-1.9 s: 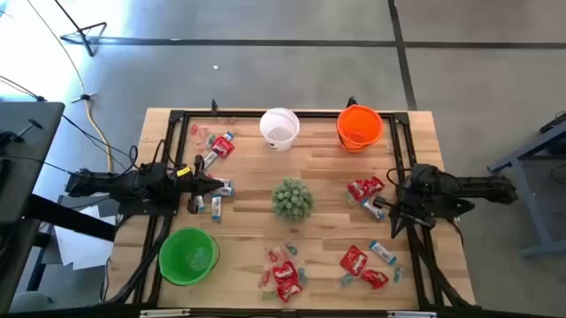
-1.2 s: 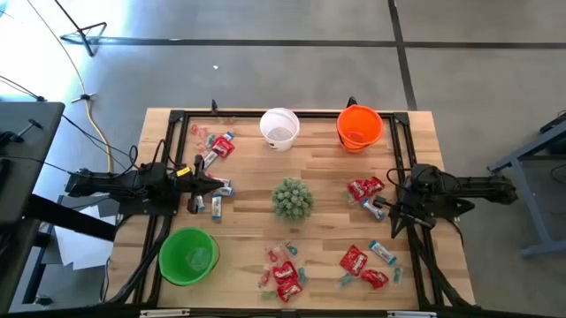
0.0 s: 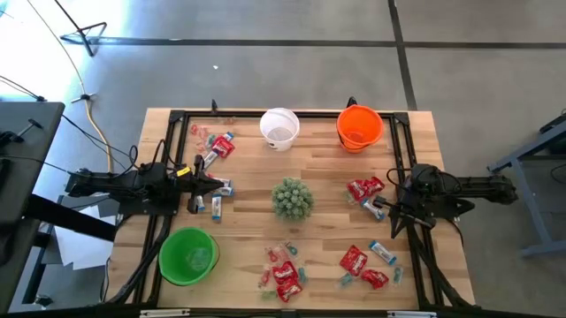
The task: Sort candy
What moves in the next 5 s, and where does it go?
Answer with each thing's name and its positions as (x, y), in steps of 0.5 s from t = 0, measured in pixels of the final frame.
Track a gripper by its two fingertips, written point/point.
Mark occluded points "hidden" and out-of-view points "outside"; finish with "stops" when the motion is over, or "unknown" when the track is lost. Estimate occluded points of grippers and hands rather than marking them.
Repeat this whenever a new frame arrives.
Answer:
robot's right gripper: (393, 238)/(393, 238) (393, 238)/(393, 238) (393, 238)/(393, 238) (393, 238)/(393, 238) (371, 220)/(371, 220) (354, 179)/(354, 179) (356, 167)/(356, 167) stops

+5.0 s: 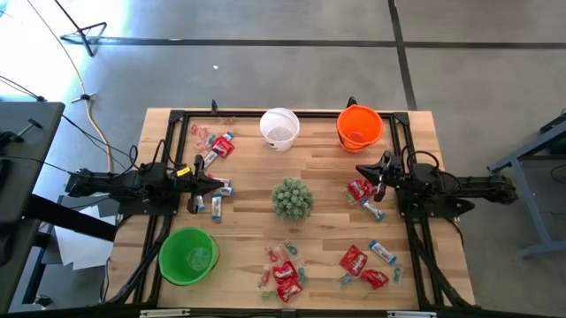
robot's left gripper: (224, 186)/(224, 186) (224, 186)/(224, 186) (224, 186)/(224, 186) (224, 186)/(224, 186) (224, 185)/(224, 185) (224, 182)/(224, 182) (219, 172)/(219, 173) (205, 165)/(205, 165) (197, 152)/(197, 152) (220, 148)/(220, 148) (234, 147)/(234, 147)
robot's right gripper: (356, 167)/(356, 167) (358, 168)/(358, 168) (369, 157)/(371, 154) (365, 152)/(368, 148) (361, 150)/(364, 147) (357, 152)/(361, 149) (357, 152)/(361, 149) (357, 152)/(361, 149) (357, 153)/(359, 150) (371, 164)/(376, 160) (370, 181)/(375, 176)

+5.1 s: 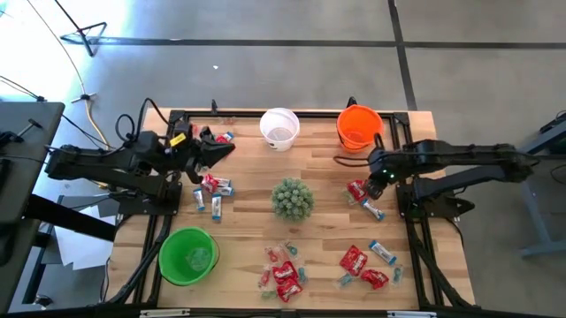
red candy packet: (357, 189) (357, 189) hidden hidden hidden (358, 191) (357, 190) (355, 171) (356, 139) stops
robot's left gripper: (235, 146)/(235, 146) (224, 138)/(224, 138) (220, 135)/(220, 135) stops
robot's right gripper: (368, 182)/(372, 177) (362, 191)/(366, 186) (357, 192)/(361, 186) (356, 193)/(360, 188) (354, 193)/(358, 189) (358, 191)/(358, 191) (357, 189)/(357, 189) (353, 163)/(353, 163) (358, 122)/(358, 122) (362, 120)/(364, 119) (368, 133)/(373, 129)

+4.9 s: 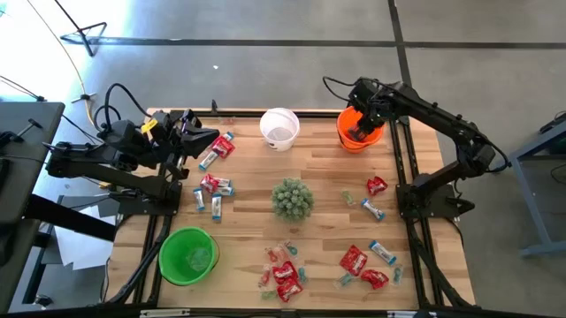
robot's left gripper: (219, 132)/(219, 132) (224, 136)/(224, 136) (236, 143)/(236, 143) (234, 141)/(234, 141) (233, 139)/(233, 139) (223, 137)/(223, 137) (198, 124)/(198, 124) (191, 123)/(191, 123) stops
robot's right gripper: (366, 128)/(370, 125) (374, 140)/(380, 137) (382, 169)/(388, 166) (378, 191)/(383, 188) (372, 189)/(378, 187) (373, 180)/(380, 182) (373, 182)/(378, 185) (375, 188)/(381, 190) stops

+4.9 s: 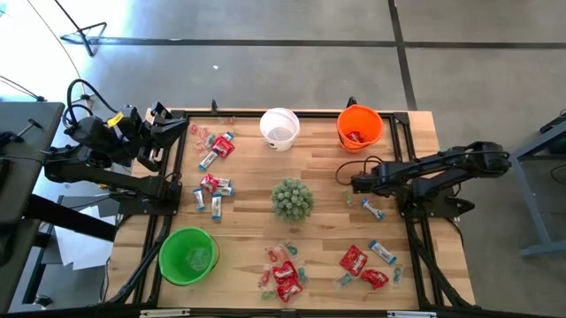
robot's left gripper: (190, 122)/(190, 122) (190, 122)/(190, 122) (190, 123)/(190, 123) (191, 123)/(191, 123) (191, 123)/(191, 123) (191, 123)/(191, 123) (196, 128)/(196, 128) (196, 130)/(196, 130) (197, 132)/(197, 132) (196, 127)/(196, 127) (196, 125)/(196, 125)
robot's right gripper: (379, 190)/(379, 190) (371, 185)/(371, 185) (378, 169)/(378, 169) (383, 141)/(383, 141) (379, 121)/(379, 121) (372, 121)/(374, 121) (361, 150)/(366, 148) (363, 178)/(369, 175) (368, 206)/(374, 204) (369, 215)/(375, 213) (372, 214)/(377, 212)

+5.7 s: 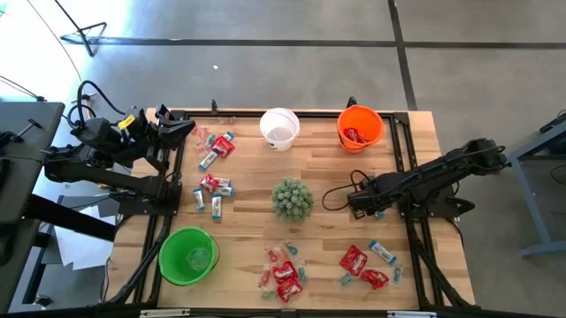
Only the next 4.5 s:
robot's right gripper: (370, 208)/(376, 206) (369, 203)/(374, 201) (370, 207)/(375, 205) (373, 209)/(378, 208) (375, 209)/(378, 209) (364, 203)/(365, 203) (338, 174)/(339, 174) (309, 130)/(310, 130) (284, 115)/(286, 114) (281, 123)/(282, 122)

